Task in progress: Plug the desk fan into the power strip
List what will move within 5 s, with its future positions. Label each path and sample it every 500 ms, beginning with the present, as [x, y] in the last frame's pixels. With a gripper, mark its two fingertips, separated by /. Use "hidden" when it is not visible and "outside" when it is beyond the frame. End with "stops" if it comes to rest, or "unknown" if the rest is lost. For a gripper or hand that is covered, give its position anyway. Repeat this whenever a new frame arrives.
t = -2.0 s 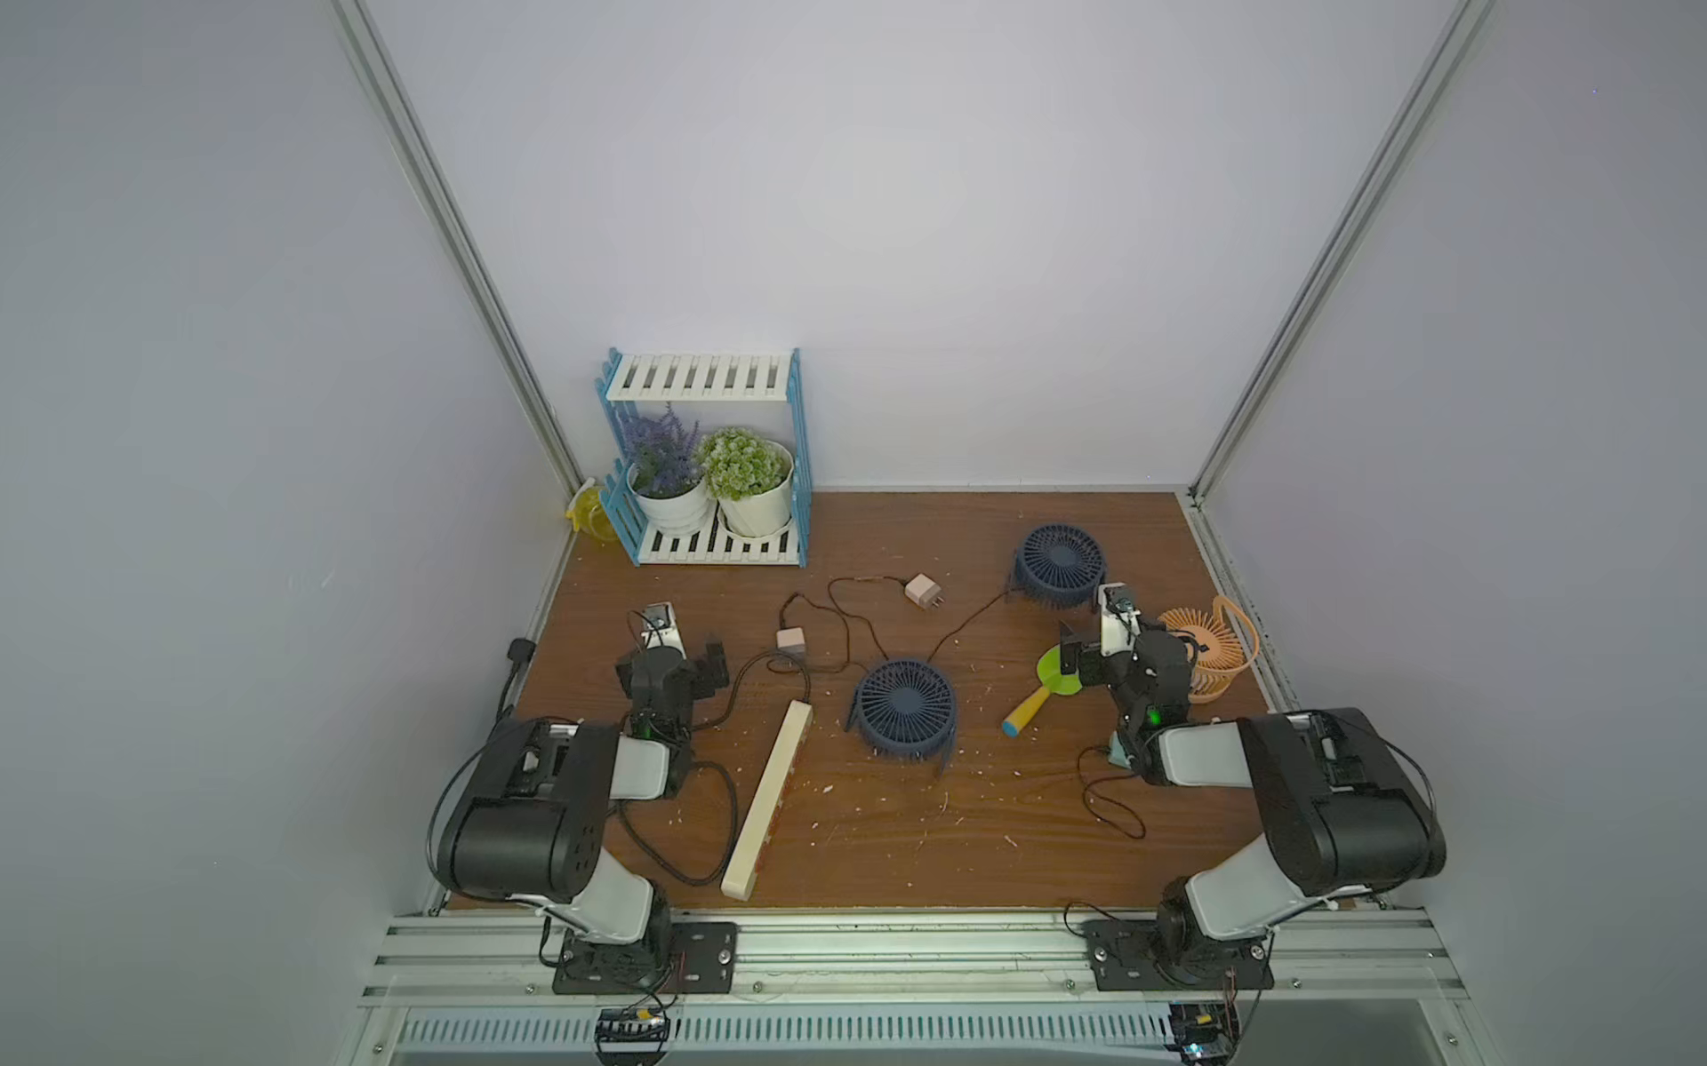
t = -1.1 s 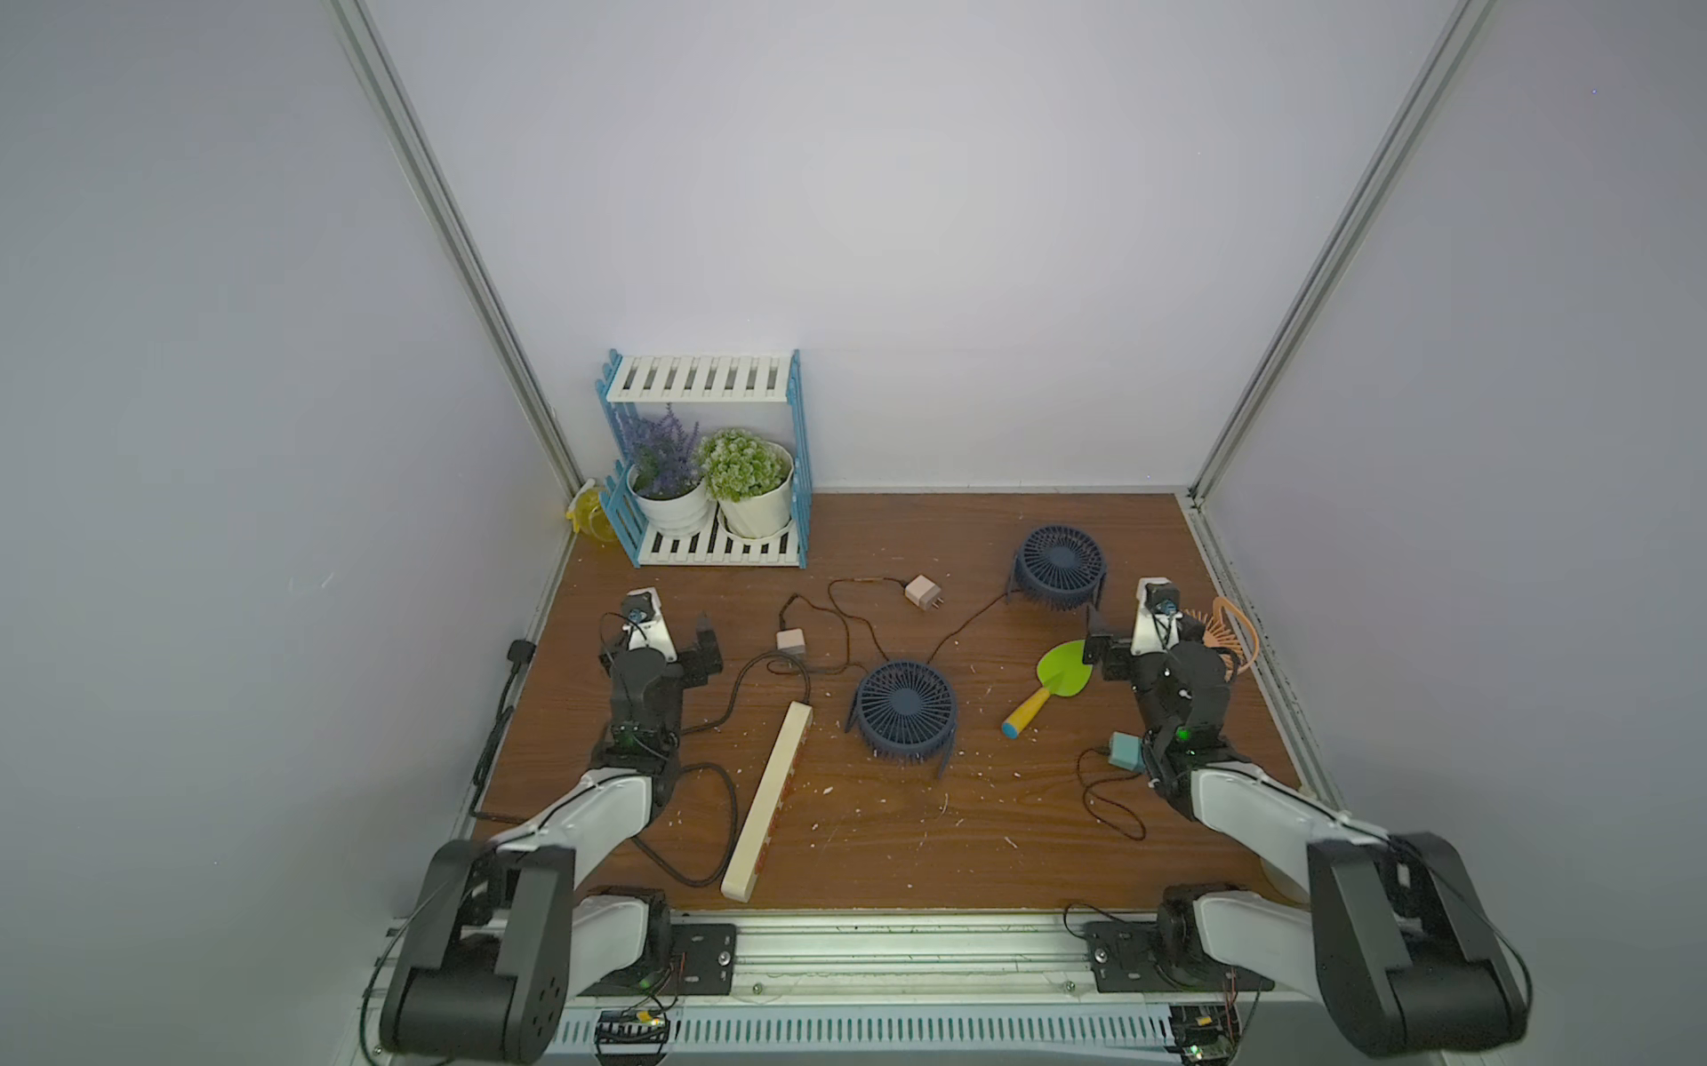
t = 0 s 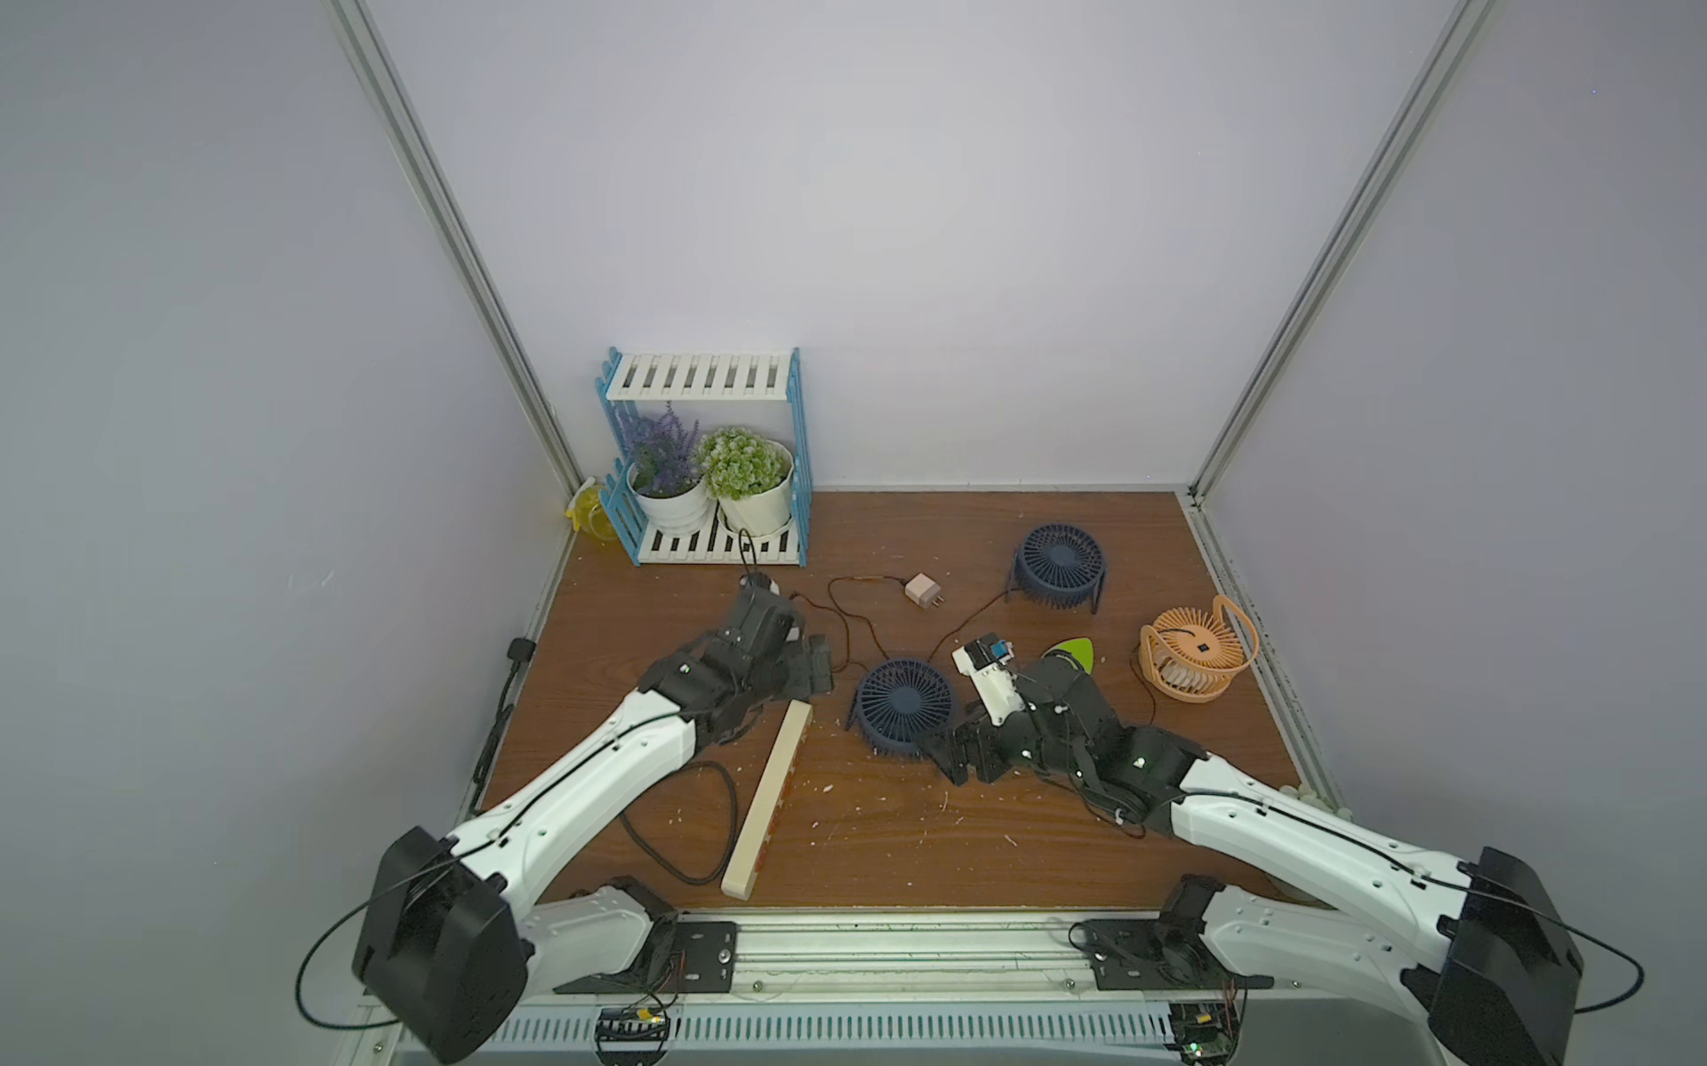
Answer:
pink plug adapter: hidden hidden hidden hidden hidden [846, 578] [871, 637] [879, 649] [888, 654] stops
robot's left gripper: [759, 664]/[824, 655] [764, 626]/[812, 620] [780, 644]/[800, 643] [784, 511]/[810, 507] [813, 506]/[839, 507] [840, 583]/[862, 597] [866, 623]/[882, 650] [871, 636]/[884, 665] [868, 657]/[878, 688] stops
robot's right gripper: [918, 745]/[965, 720] [924, 723]/[976, 699] [933, 711]/[988, 687] [955, 676]/[1013, 662] [945, 616]/[984, 610] [895, 604]/[908, 597] [876, 646]/[896, 644] [869, 658]/[884, 658] [866, 663]/[877, 663] [857, 673]/[869, 674] [861, 677]/[871, 677]

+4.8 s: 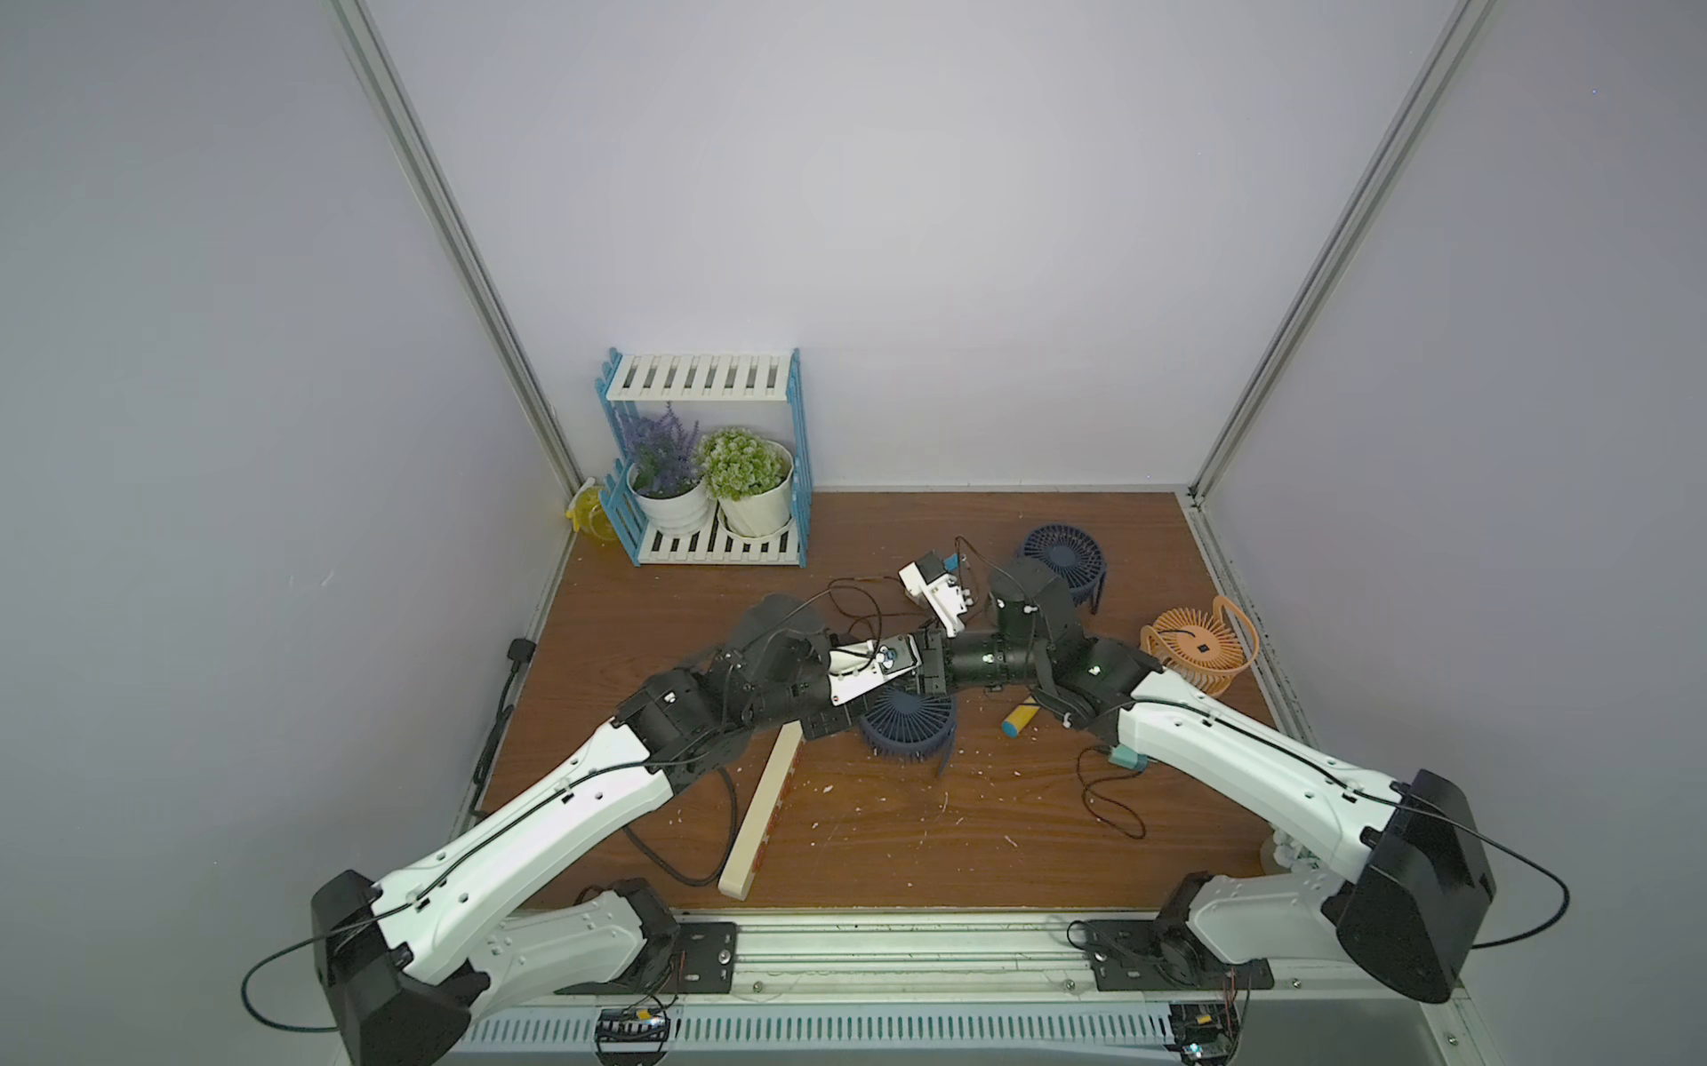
cream power strip with red sockets: [765, 799] [765, 799] [765, 799] [767, 799] [779, 790] [813, 763] [811, 765] [811, 765] [816, 762] [827, 754] [832, 755]
robot's left gripper: [873, 653]/[882, 684] [868, 650]/[878, 682] [770, 680]/[837, 708] [743, 771]/[798, 770] [783, 772]/[803, 769] [798, 743]/[826, 732] [764, 741]/[815, 727] [780, 761]/[814, 754] [794, 763]/[827, 755] [815, 763]/[831, 755] [832, 755]/[845, 746]
robot's right gripper: [858, 675]/[871, 675] [863, 676]/[870, 677] [895, 662]/[903, 661] [910, 673]/[919, 672] stops

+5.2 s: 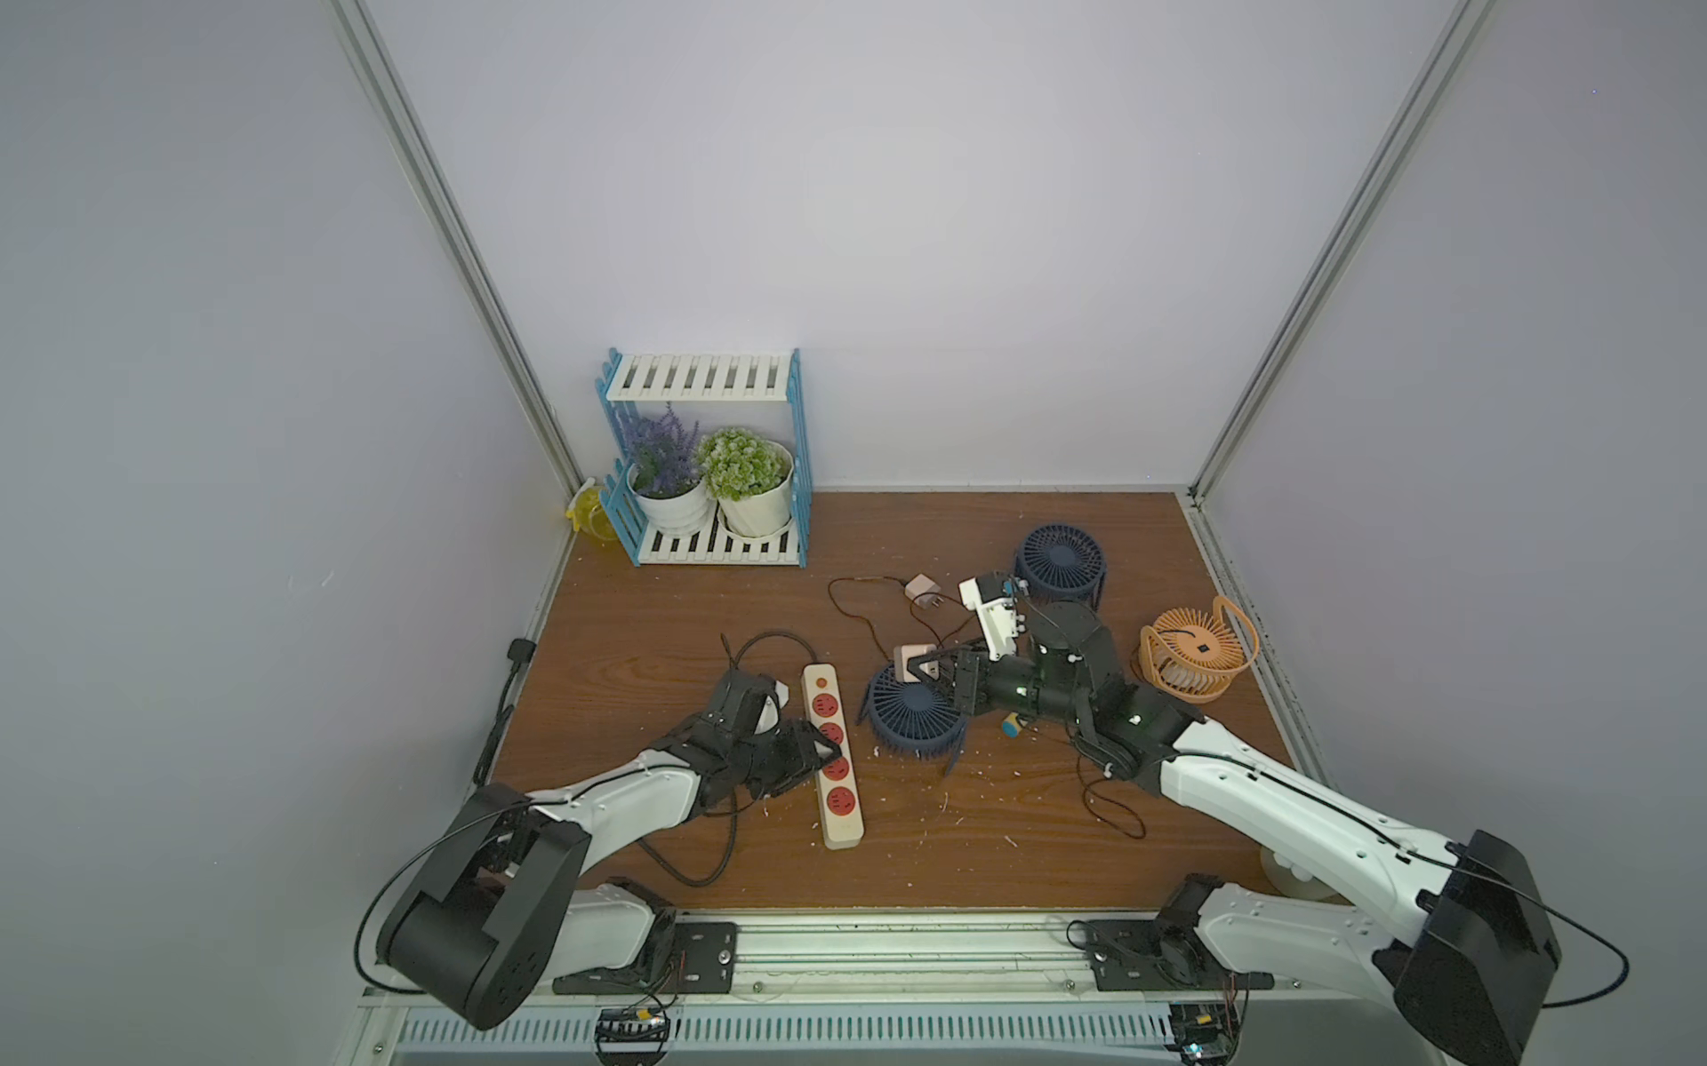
robot's left gripper: [816, 767]/[838, 753] [786, 779]/[821, 762] [794, 807]/[825, 788] [811, 805]/[831, 790] stops
robot's right gripper: [911, 671]/[920, 670] [900, 667]/[910, 665] [833, 705]/[845, 702] [810, 700]/[823, 697] stops

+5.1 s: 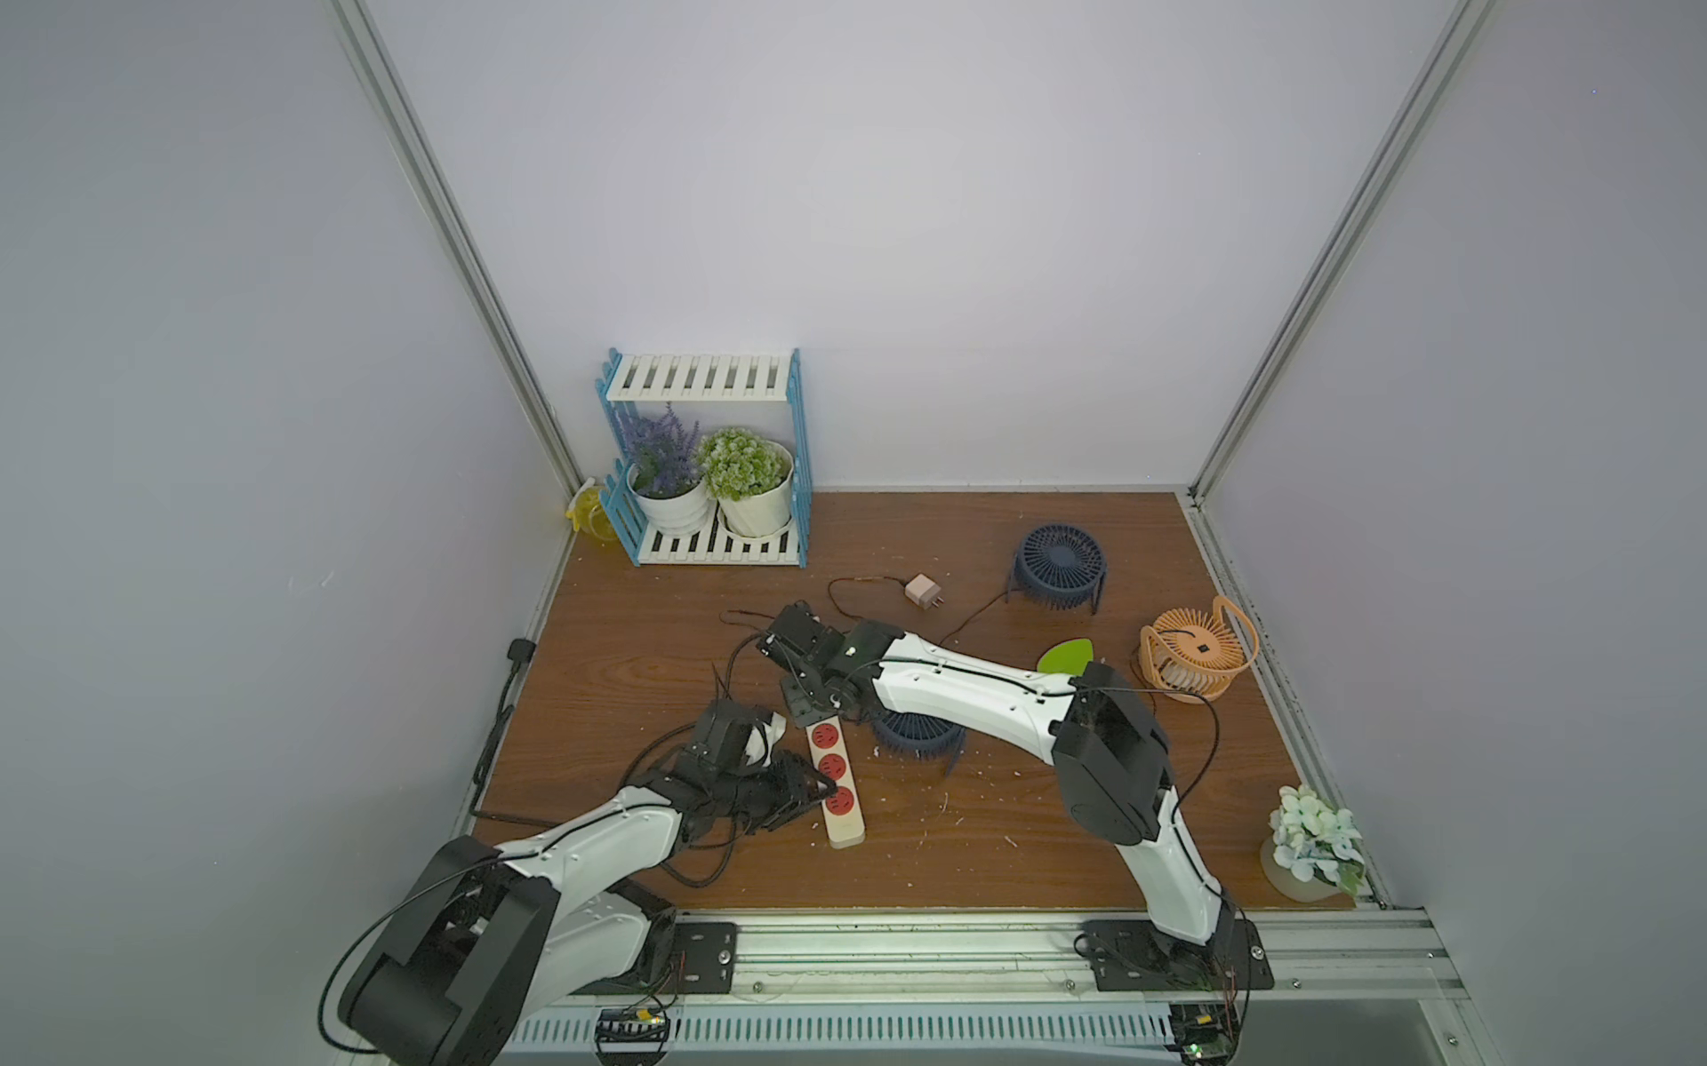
robot's left gripper: [818, 799]/[833, 788] [818, 799]/[833, 787] [815, 798]/[831, 786] [815, 797]/[830, 785] [804, 798]/[828, 781] [769, 752]/[813, 738] [757, 717]/[806, 708] [766, 703]/[813, 693] [765, 708]/[811, 695] [764, 705]/[810, 692] [794, 644]/[840, 640]
robot's right gripper: [813, 708]/[826, 704] [811, 707]/[823, 705] [813, 709]/[825, 707] [814, 712]/[827, 709] [803, 718]/[829, 710] [807, 705]/[863, 684] [909, 598]/[965, 577] [899, 601]/[940, 578] [900, 603]/[935, 582] [918, 598]/[934, 588] [1000, 523]/[1025, 515]

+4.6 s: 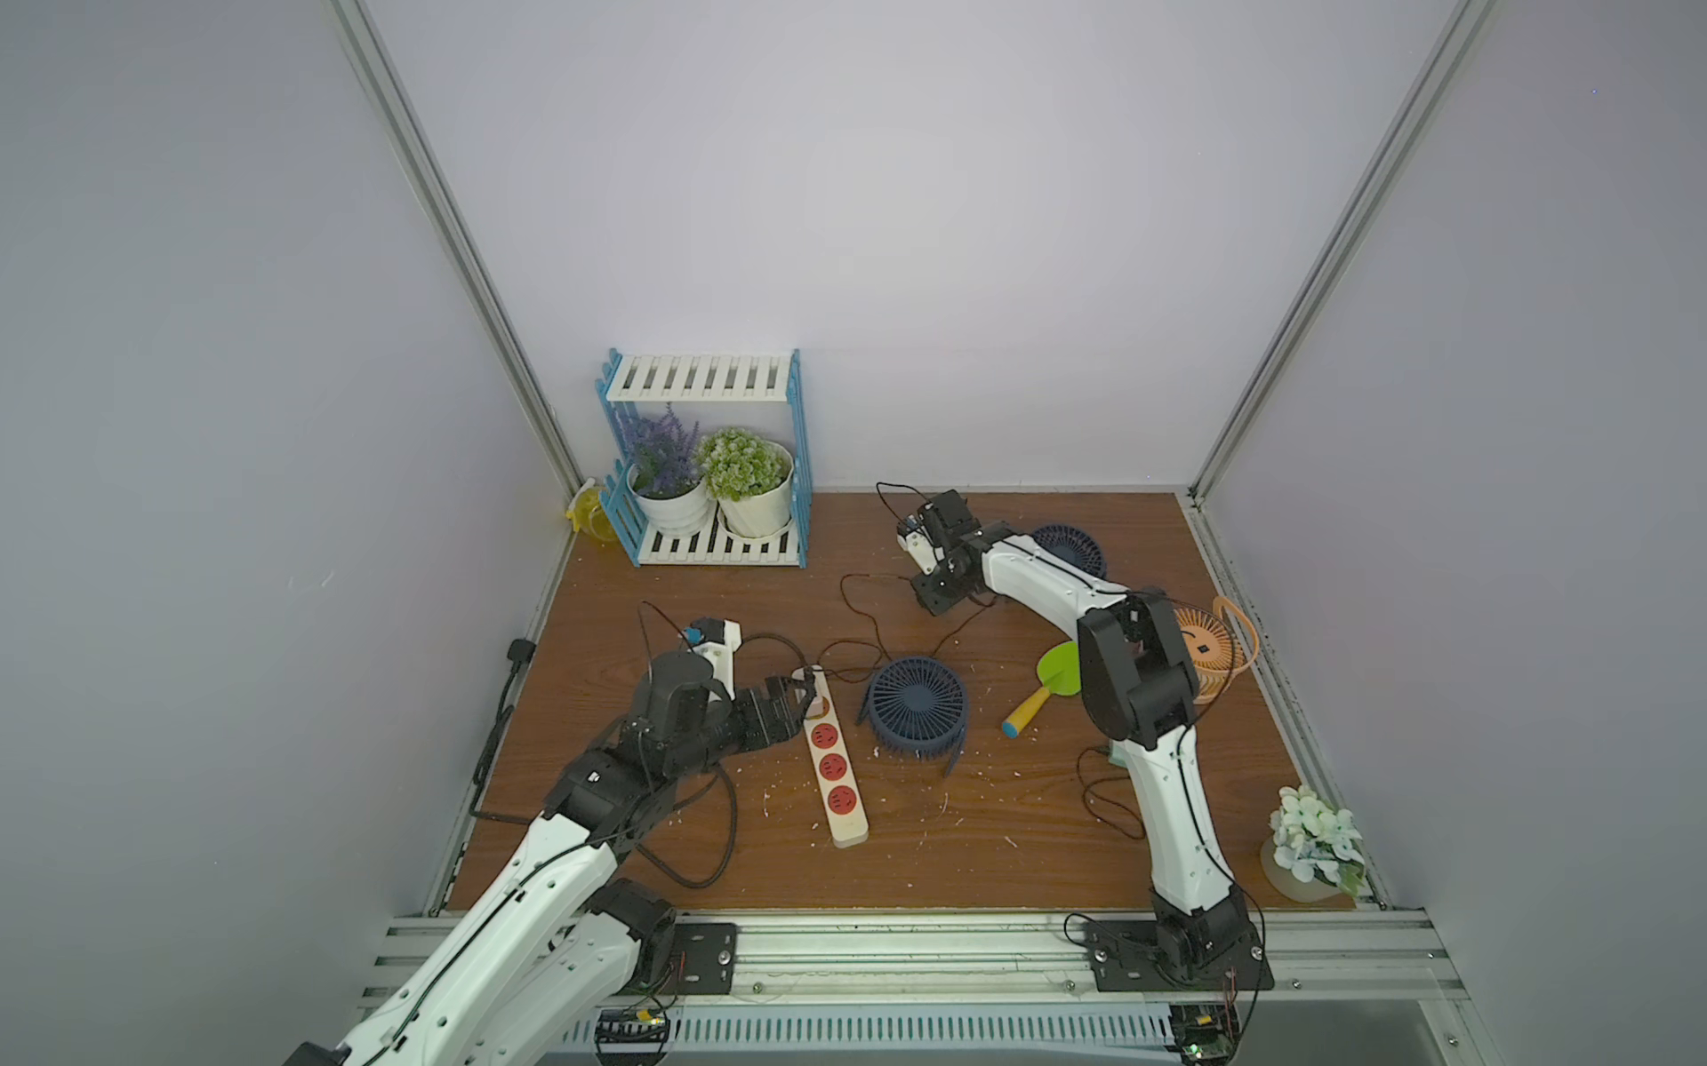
pink plug adapter: hidden hidden hidden [1033, 628] [1022, 635] [998, 648] [953, 670] [942, 687] [939, 702] [935, 709] [930, 683]
robot's left gripper: [765, 699]/[812, 688] [816, 632]/[862, 633] [931, 608]/[973, 620] [974, 612]/[1010, 601] [985, 592]/[1015, 578] [1003, 586]/[1005, 585] [977, 617]/[977, 617] [975, 674]/[975, 674] [978, 676]/[978, 676] [919, 665]/[945, 671] [920, 675]/[936, 680]
robot's right gripper: [927, 600]/[944, 590] [1024, 525]/[1051, 518] [1046, 595]/[1070, 593] [1015, 627]/[1033, 624] [1004, 644]/[1021, 640] [996, 653]/[1013, 647] [976, 688]/[1005, 663] [959, 732]/[963, 698] [943, 743]/[943, 723] [935, 707]/[937, 698] [920, 652]/[921, 649]

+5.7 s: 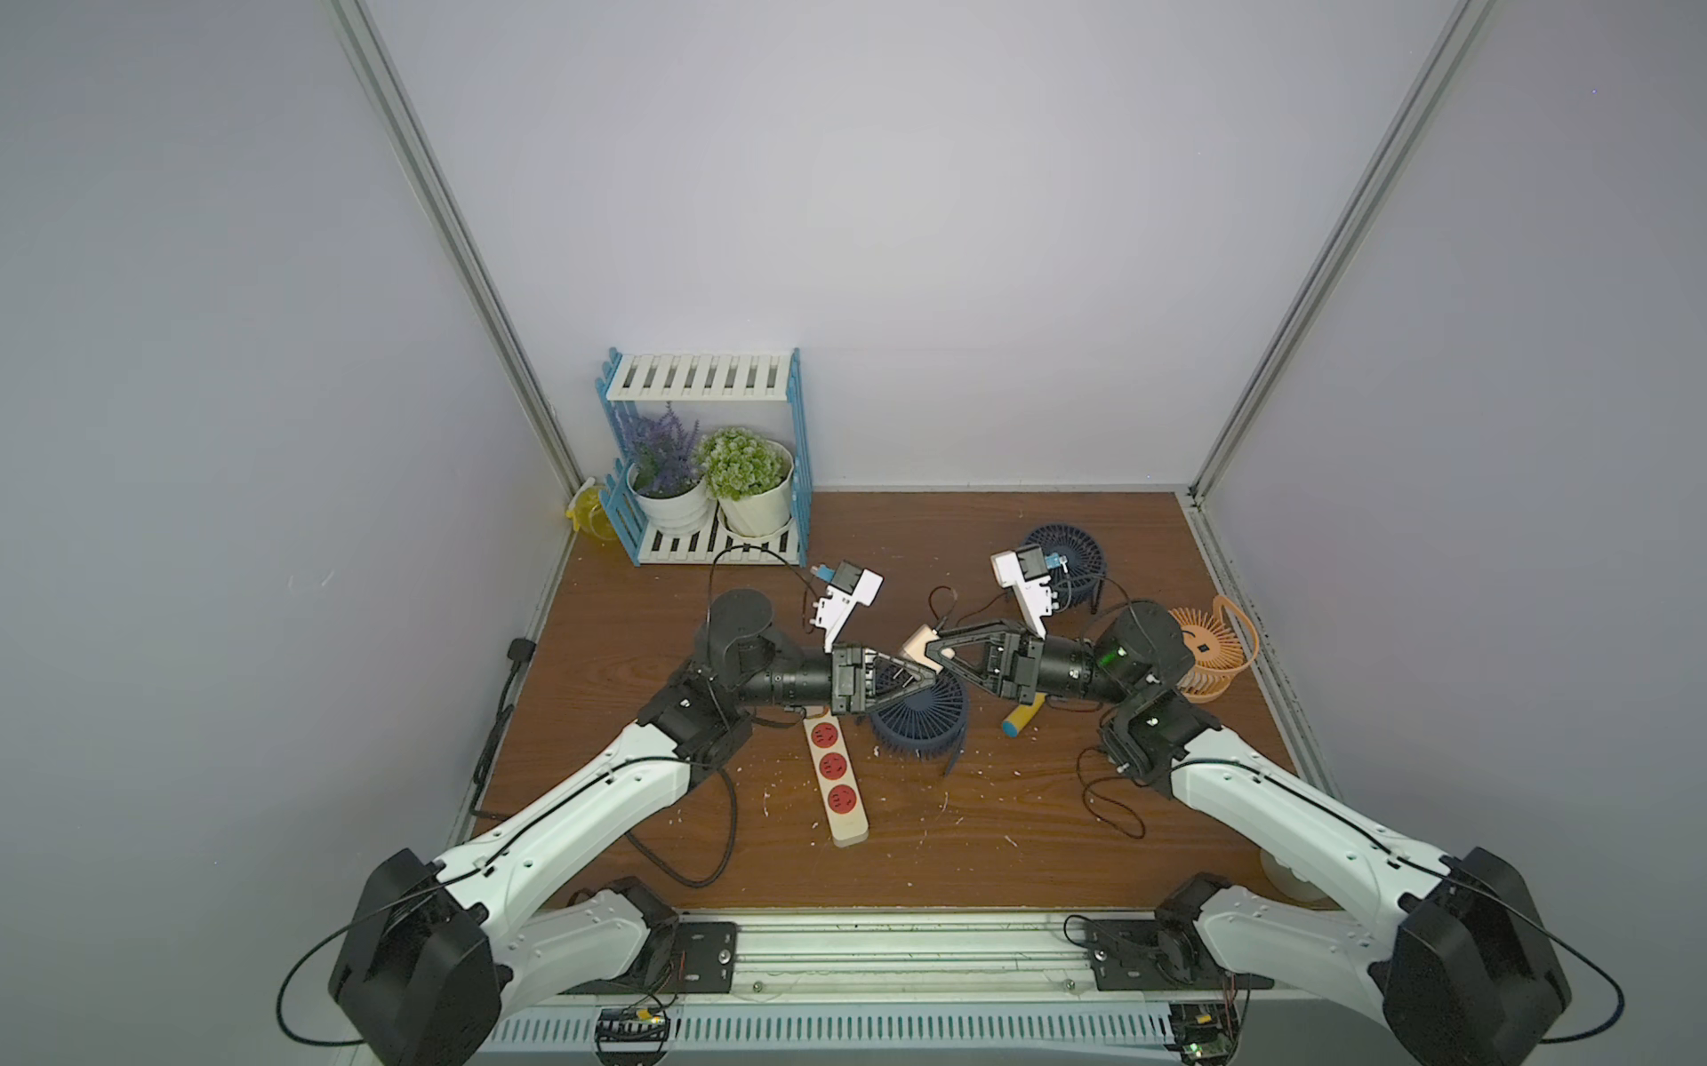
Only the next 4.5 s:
pink plug adapter: [923, 648] [917, 675] [915, 701] [918, 704] [904, 682] [864, 712] hidden hidden hidden hidden
robot's left gripper: [926, 676]/[930, 678] [919, 706]/[923, 709] [912, 728]/[917, 732] [912, 730]/[917, 733] [872, 724]/[900, 730] [799, 776]/[825, 764] [813, 794]/[830, 781] stops
robot's right gripper: [922, 651]/[921, 649] [931, 689]/[930, 680] [929, 706]/[926, 700] [920, 706]/[919, 704] [912, 683]/[914, 682] [870, 717]/[880, 714] [826, 738]/[838, 734] stops

